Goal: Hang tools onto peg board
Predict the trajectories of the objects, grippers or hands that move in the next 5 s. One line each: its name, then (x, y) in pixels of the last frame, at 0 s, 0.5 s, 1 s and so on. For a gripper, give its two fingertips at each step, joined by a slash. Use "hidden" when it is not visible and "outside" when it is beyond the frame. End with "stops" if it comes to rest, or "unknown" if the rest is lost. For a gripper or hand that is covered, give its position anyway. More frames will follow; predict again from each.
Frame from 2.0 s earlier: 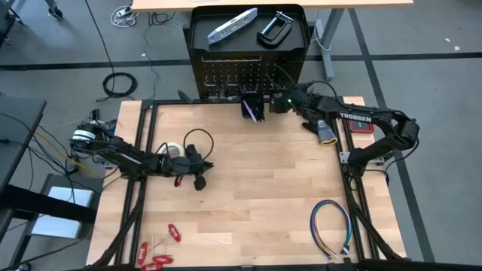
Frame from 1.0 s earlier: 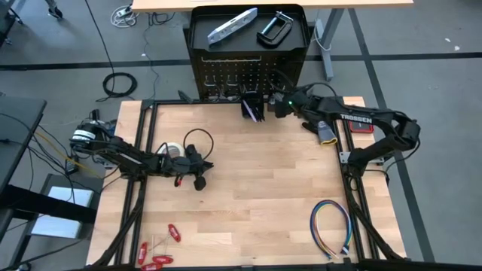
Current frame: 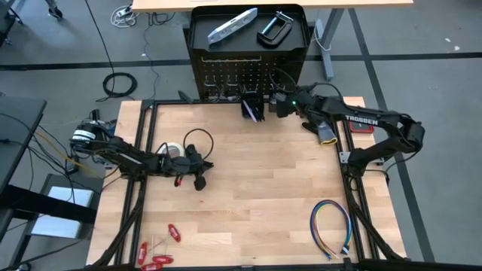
white tape roll: (172, 155) hidden hidden hidden (180, 154) (191, 152) (200, 149) (207, 147) (208, 148) (208, 148) (245, 126)
robot's left gripper: (213, 164)/(214, 166) (213, 167)/(213, 169) (187, 163)/(188, 165) (178, 158)/(181, 161) (183, 160)/(187, 164) (205, 157)/(206, 160) (215, 154)/(217, 157) (217, 156)/(219, 159) (218, 155)/(220, 159) (218, 156)/(220, 161) (207, 157)/(209, 165)
robot's right gripper: (286, 104)/(296, 102) (282, 109)/(291, 105) (271, 130)/(279, 124) (266, 146)/(274, 138) (262, 155)/(269, 147) (244, 156)/(251, 147) (217, 158)/(222, 152) (215, 153)/(220, 149) (215, 152)/(220, 148) (215, 153)/(217, 151) (246, 134)/(248, 132)

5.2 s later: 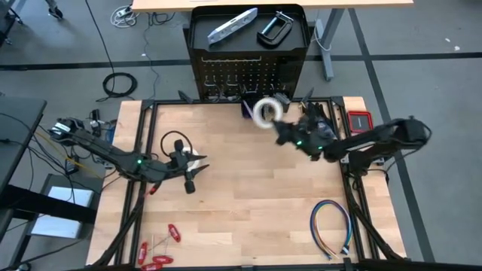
white tape roll: (267, 113) (283, 91) (289, 84) stops
white tape roll: (186, 160) (186, 160) (186, 160) (186, 160) (186, 160) (186, 160) (186, 160) (186, 160) (188, 156) (195, 149) (201, 142)
robot's left gripper: (207, 157)/(209, 165) (208, 158)/(211, 166) (208, 158)/(210, 166) (208, 158)/(210, 166) (208, 158)/(210, 166) (208, 158)/(210, 166) (204, 157)/(207, 165) (193, 156)/(197, 162) (193, 163)/(196, 169) (197, 164)/(199, 167) (210, 147)/(212, 151)
robot's right gripper: (271, 119)/(273, 118) (289, 93)/(291, 94) (292, 90)/(294, 91) (296, 89)/(300, 91) (295, 87)/(300, 88) (292, 88)/(298, 86) (282, 98)/(289, 93) (267, 136)/(270, 128) (266, 139)/(269, 131) (262, 147)/(265, 138) (235, 156)/(239, 148)

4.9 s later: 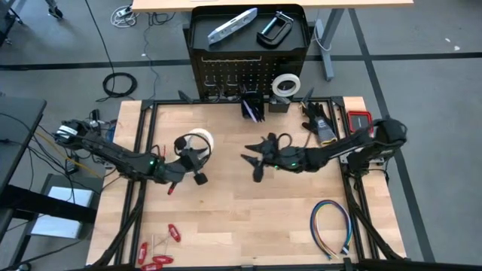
white tape roll: (200, 142) (202, 141) (202, 143) (203, 145) (204, 145) (208, 147) (206, 147) (234, 125) (280, 87) (292, 75) (295, 70)
robot's left gripper: (208, 149)/(211, 153) (213, 150)/(215, 153) (212, 151)/(214, 155) (212, 153)/(214, 156) (215, 154)/(216, 157) (216, 156)/(217, 160) (214, 155)/(216, 159) (208, 156)/(212, 166) stops
robot's right gripper: (241, 155)/(245, 147) (214, 153)/(218, 148) (213, 148)/(217, 145) (212, 153)/(216, 150) (214, 151)/(218, 148) (213, 144)/(217, 141) (213, 148)/(214, 147) (235, 127)/(236, 125) (293, 89)/(295, 88) (297, 75)/(298, 76) (303, 70)/(304, 70)

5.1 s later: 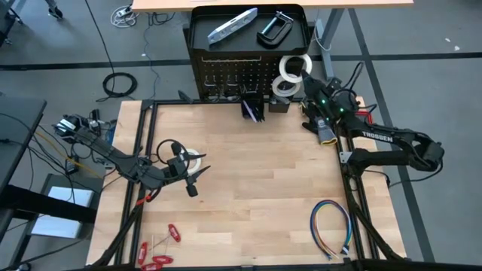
white tape roll: (188, 161) (188, 161) (188, 161) (188, 161) (188, 161) (188, 161) (189, 161) (195, 157) (206, 149) (210, 145) (209, 144)
robot's left gripper: (206, 155)/(210, 166) (206, 155)/(210, 165) (202, 149)/(207, 159) (195, 144)/(201, 153) (188, 145)/(194, 152) (179, 152)/(186, 156) (178, 155)/(185, 158) (183, 154)/(186, 156) (202, 135)/(205, 137) stops
robot's right gripper: (303, 70)/(303, 71) (301, 73)/(304, 75) (299, 73)/(304, 73) (295, 79)/(303, 77) (289, 87)/(299, 81) (278, 111)/(285, 103) (277, 117)/(283, 108) (270, 134)/(273, 123) (246, 156)/(249, 148) (218, 153)/(222, 145) (216, 150)/(219, 146)

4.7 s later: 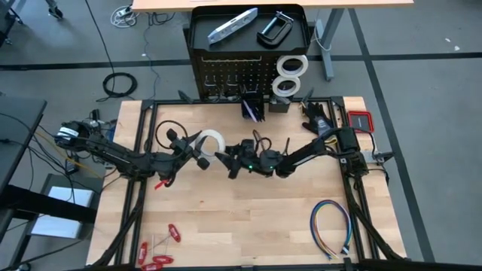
white tape roll: (210, 145) (209, 144) (227, 128) (258, 101) (284, 76) (291, 68) stops
robot's left gripper: (203, 132)/(206, 135) (202, 131)/(205, 134) (199, 141)/(205, 147) (198, 145)/(205, 153) stops
robot's right gripper: (215, 152)/(219, 146) (217, 149)/(218, 147) (222, 143)/(223, 141) (268, 108)/(268, 107) (289, 82)/(289, 82) (295, 76)/(295, 76) (296, 75)/(296, 76) (296, 75)/(297, 76) (294, 77)/(298, 78) (291, 79)/(297, 78) (289, 88)/(299, 87)

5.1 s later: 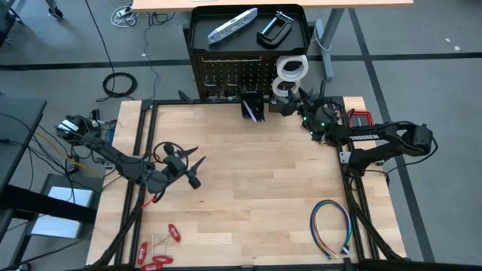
red T-handle hex key: (147, 251) (147, 251) (147, 251) (147, 251) (147, 251) (147, 251) hidden hidden hidden hidden (146, 239)
robot's left gripper: (199, 148)/(205, 157) (199, 148)/(205, 157) (195, 144)/(202, 153) (197, 164)/(201, 174) (187, 202)/(189, 210) (181, 247)/(181, 255) outside outside outside (149, 255)/(155, 263) (159, 241)/(165, 249)
robot's right gripper: (289, 90)/(298, 88) (283, 97)/(293, 94) (263, 150)/(270, 141) (229, 191)/(234, 179) (223, 198)/(227, 187) (223, 196)/(227, 185) (222, 198)/(226, 186) (219, 185)/(225, 174) (218, 181)/(224, 171) (218, 180)/(224, 169) (217, 177)/(223, 166)

